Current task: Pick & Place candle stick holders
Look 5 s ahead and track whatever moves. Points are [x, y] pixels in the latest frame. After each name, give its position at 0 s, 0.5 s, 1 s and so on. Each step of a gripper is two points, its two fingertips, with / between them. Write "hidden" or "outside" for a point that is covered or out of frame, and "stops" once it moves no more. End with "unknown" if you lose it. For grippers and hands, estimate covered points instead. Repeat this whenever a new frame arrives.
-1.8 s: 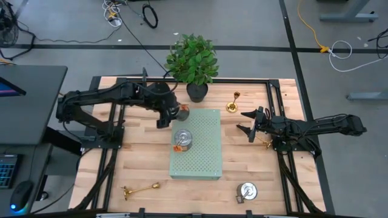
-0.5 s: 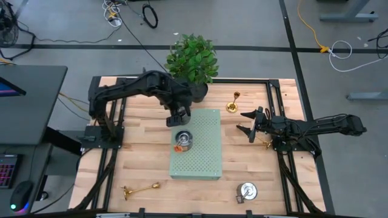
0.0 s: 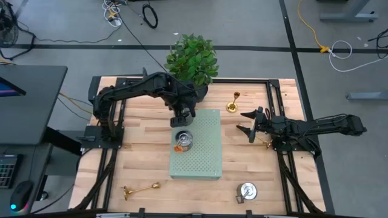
robot's left gripper: [183, 107]/[183, 121] [185, 107]/[185, 122] [184, 106]/[185, 122] [184, 106]/[185, 121] [184, 105]/[185, 121] [183, 104]/[185, 120] [183, 103]/[184, 119] [180, 110]/[179, 127] [176, 142]/[163, 159] [161, 150]/[149, 168] [149, 155]/[148, 170]

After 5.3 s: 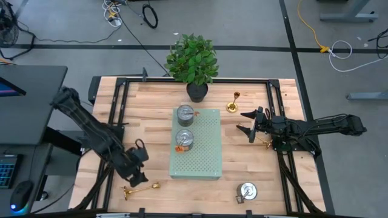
gold candlestick holder: [139, 190] [139, 190] [139, 190] [139, 190] [139, 190] [139, 190] [140, 190] [140, 187] [142, 183] [138, 177] [149, 153]
robot's left gripper: [143, 167]/[147, 181] [136, 176]/[143, 190] [135, 181]/[141, 195] [140, 180]/[143, 195] [137, 181]/[141, 196] [137, 181]/[140, 196] [137, 181]/[140, 194] [137, 182]/[139, 188] [142, 185]/[142, 185] [139, 177]/[139, 177] [152, 147]/[152, 147]
robot's right gripper: [236, 125]/[240, 114] [236, 125]/[240, 114] [236, 125]/[240, 114] [236, 125]/[240, 114] [236, 125]/[240, 114] [236, 125]/[240, 114] [236, 124]/[240, 114] [236, 126]/[240, 115] [237, 124]/[239, 113] [238, 127]/[238, 119] [242, 133]/[240, 125]

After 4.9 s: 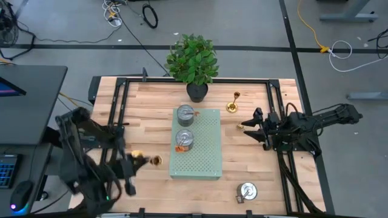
gold candlestick holder: [145, 159] [167, 131] [199, 122] [202, 125] [201, 127] [201, 127] [206, 127] [211, 131] [216, 137] [213, 140] [211, 139]
robot's left gripper: [151, 157]/[151, 157] [174, 131]/[174, 131] [204, 124]/[204, 124] [208, 127]/[208, 127] [208, 127]/[208, 128] [208, 127]/[208, 128] [208, 126]/[207, 128] [201, 123]/[200, 126] [195, 123]/[194, 126] stops
robot's right gripper: [243, 132]/[241, 124] [229, 128]/[229, 119] [218, 127]/[219, 118] [214, 121]/[216, 111] [206, 125]/[208, 116] [196, 125]/[198, 120] [201, 122]/[201, 122] [206, 128]/[207, 127] [213, 132]/[213, 131] [211, 134]/[211, 133] [208, 132]/[209, 131]

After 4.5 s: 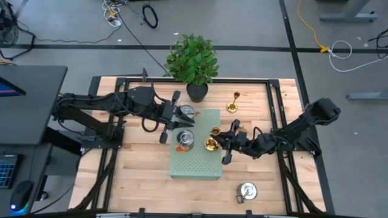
robot's right gripper: [211, 134]/[211, 133] [208, 132]/[209, 131] [207, 133]/[208, 131] [207, 136]/[209, 131] [208, 138]/[211, 129] [213, 137]/[220, 124] [228, 139]/[238, 129] [236, 126]/[245, 120] [235, 112]/[244, 108] [231, 105]/[239, 101] [229, 101]/[238, 97]

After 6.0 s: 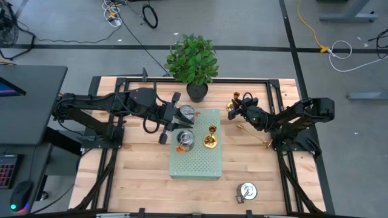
short gold candlestick holder: [233, 104] [233, 103] [230, 103] [231, 101] [226, 102] [218, 109] [210, 115] stops
robot's right gripper: [232, 100]/[234, 99] [233, 99]/[233, 99] [231, 99]/[231, 99] [230, 97]/[230, 97] [225, 98]/[225, 98] [215, 107]/[215, 107] [209, 111]/[209, 111] stops

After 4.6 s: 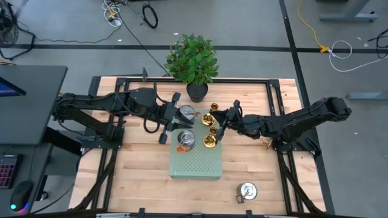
robot's right gripper: [210, 112]/[210, 112] [210, 113]/[210, 113] [210, 112]/[210, 112] [209, 115]/[210, 112] [208, 116]/[211, 111] [207, 118]/[212, 109] [208, 119]/[214, 109] [221, 123]/[226, 113] [240, 135]/[245, 126] [248, 137]/[255, 129] [251, 137]/[257, 129]

